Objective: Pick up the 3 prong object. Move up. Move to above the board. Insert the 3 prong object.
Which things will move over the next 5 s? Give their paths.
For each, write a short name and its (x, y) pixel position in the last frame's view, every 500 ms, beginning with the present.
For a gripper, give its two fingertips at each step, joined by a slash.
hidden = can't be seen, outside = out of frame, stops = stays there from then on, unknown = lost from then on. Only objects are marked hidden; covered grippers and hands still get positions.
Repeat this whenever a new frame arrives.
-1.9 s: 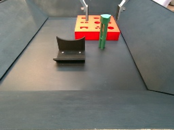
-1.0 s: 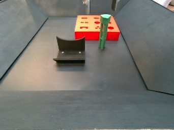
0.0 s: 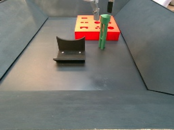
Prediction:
green three-prong peg: (104, 30) (104, 30) (104, 30) (105, 30) (105, 29) (107, 20) (114, 10) (118, 4) stops
gripper: (98, 20)/(109, 13) (99, 28)/(107, 20) (102, 25)/(105, 21) (102, 24)/(106, 21) (102, 24)/(106, 21) (103, 14)/(107, 11) (113, 1)/outside outside stops

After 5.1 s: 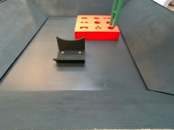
green three-prong peg: (118, 4) (118, 4) (118, 4) (118, 4) (118, 4) (117, 2) (107, 0) hidden hidden (99, 0) (98, 0)

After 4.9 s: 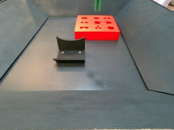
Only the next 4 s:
green three-prong peg: (99, 0) (94, 0) (95, 3) (96, 6) (97, 8) (98, 10) (99, 11) stops
gripper: outside outside outside outside outside (94, 2)/(102, 2) (95, 3)/(103, 2) stops

